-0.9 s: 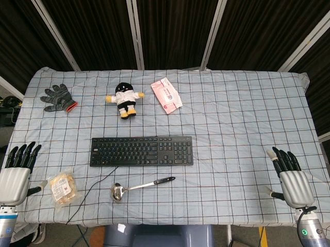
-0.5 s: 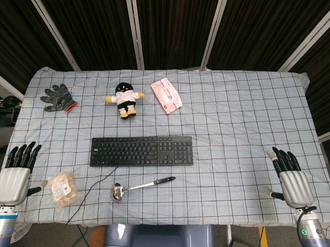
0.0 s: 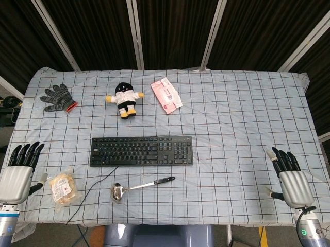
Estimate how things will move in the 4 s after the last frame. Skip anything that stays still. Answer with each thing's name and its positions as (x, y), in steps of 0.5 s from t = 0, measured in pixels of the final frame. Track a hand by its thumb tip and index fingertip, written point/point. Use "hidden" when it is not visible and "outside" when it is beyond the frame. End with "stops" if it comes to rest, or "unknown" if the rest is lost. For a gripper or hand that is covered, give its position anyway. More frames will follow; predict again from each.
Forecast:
left robot hand: (45, 174)/(43, 144) (62, 165)/(68, 143) (79, 160)/(88, 146) (94, 159)/(96, 150) (98, 158)/(100, 152) (102, 158)/(103, 151) (102, 158)/(104, 152) (102, 155)/(107, 143) (78, 162)/(83, 139)

